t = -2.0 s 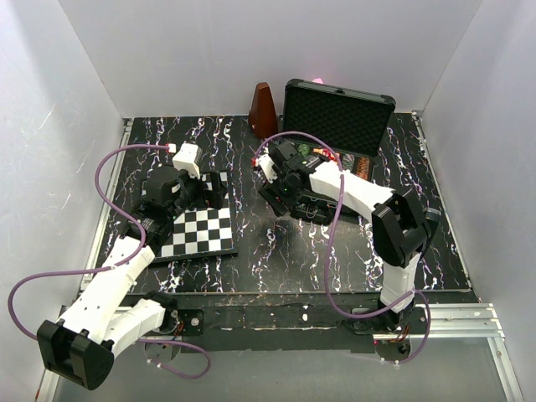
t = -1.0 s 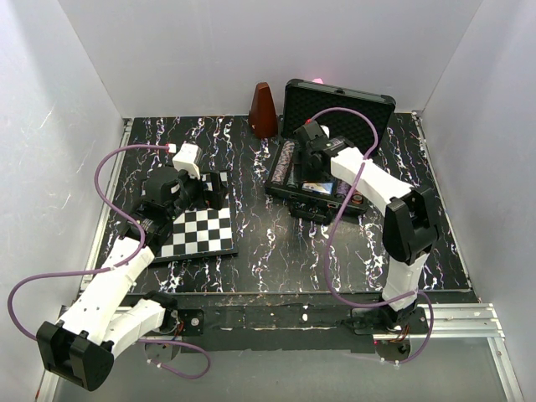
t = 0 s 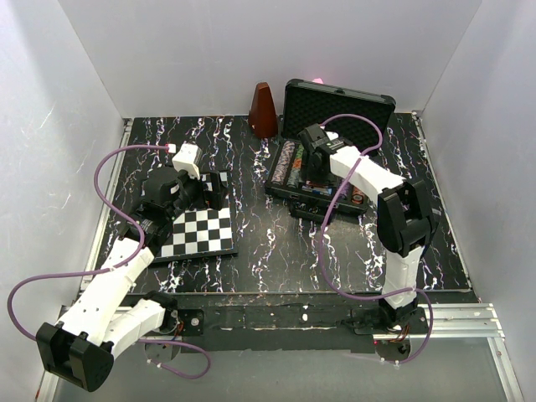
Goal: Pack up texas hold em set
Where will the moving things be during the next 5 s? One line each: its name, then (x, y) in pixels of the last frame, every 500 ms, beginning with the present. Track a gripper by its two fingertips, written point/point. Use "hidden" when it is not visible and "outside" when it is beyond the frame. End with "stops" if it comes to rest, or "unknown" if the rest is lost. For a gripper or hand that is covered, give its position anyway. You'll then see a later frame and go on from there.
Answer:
black poker set case: (327, 152) (327, 152) (327, 152) (327, 152) (327, 152) (327, 152) (327, 152) (327, 152) (327, 154) (323, 166) (321, 176)
robot's right gripper: (308, 184)/(328, 187) (309, 185)/(329, 189) (308, 184)/(331, 189) (306, 181)/(330, 184) (322, 139)/(348, 139) (339, 94)/(363, 97) (332, 86)/(354, 87) (321, 87)/(340, 85) (318, 96)/(333, 92) (309, 122)/(322, 117) (294, 172)/(308, 167)

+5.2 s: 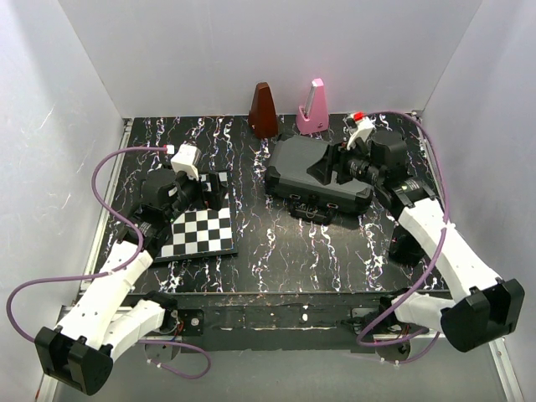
robot's left gripper: (196, 180)/(227, 187) (216, 185)/(244, 193) (248, 167)/(273, 172) (258, 164)/(279, 168) (264, 161)/(280, 166) stops
robot's right gripper: (307, 169)/(324, 164) (324, 207)/(342, 208) (315, 216)/(329, 221) (310, 212)/(322, 216) (308, 215)/(320, 220) (299, 216)/(310, 221) (299, 207)/(310, 211) (299, 193)/(311, 197) (298, 193)/(311, 196) (299, 204)/(308, 203) (306, 203)/(310, 203)

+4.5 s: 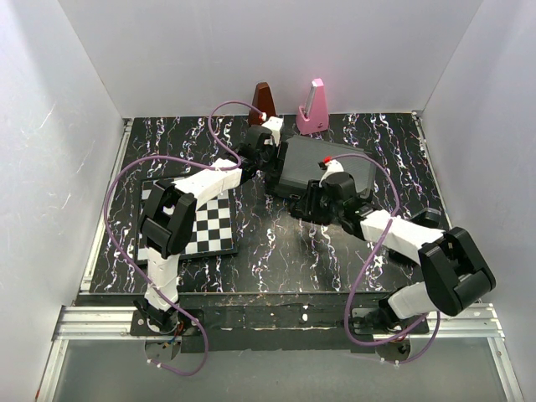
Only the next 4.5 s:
robot's left gripper: (265, 161)/(281, 166) (265, 161)/(281, 166) (265, 161)/(281, 166) (265, 161)/(281, 166) (265, 161)/(281, 166) (265, 161)/(281, 166) (262, 162)/(283, 168) (251, 161)/(278, 170) (187, 166)/(216, 163) (150, 182)/(184, 175)
robot's right gripper: (299, 203)/(308, 203) (306, 203)/(310, 203) (308, 206)/(310, 205) (308, 206)/(309, 206) (309, 206)/(310, 206) (308, 206)/(309, 205) (303, 204)/(309, 203) (315, 188)/(334, 185) (378, 176)/(399, 182) (390, 190)/(412, 197)

